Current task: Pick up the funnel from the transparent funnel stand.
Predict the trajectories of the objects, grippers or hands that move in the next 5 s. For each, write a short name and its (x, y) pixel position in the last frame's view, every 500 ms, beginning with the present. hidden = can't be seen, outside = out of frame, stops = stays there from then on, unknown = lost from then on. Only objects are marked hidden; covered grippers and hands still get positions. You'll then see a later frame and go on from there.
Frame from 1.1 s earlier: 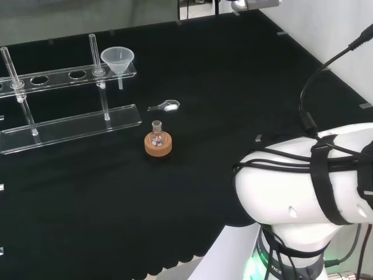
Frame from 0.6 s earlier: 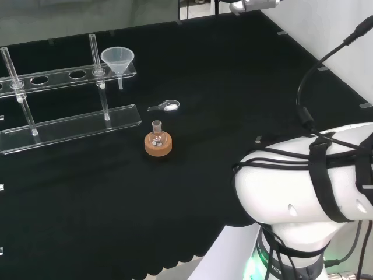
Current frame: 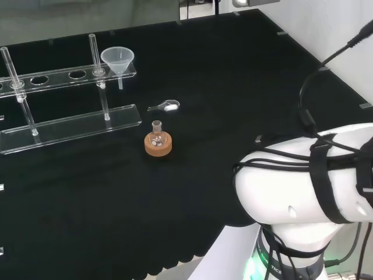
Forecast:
robot's hand: outside outside outside (136, 4) (128, 15) (122, 24) (115, 35) (106, 46) (104, 49) (103, 54) (105, 54)

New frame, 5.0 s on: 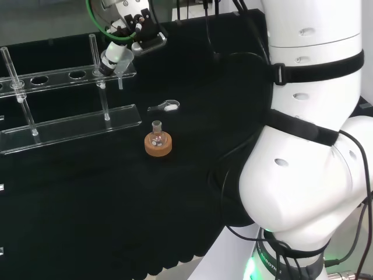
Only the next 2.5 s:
robot's hand: (104, 55) (106, 53) (106, 56) (108, 59) (111, 59) (116, 63)

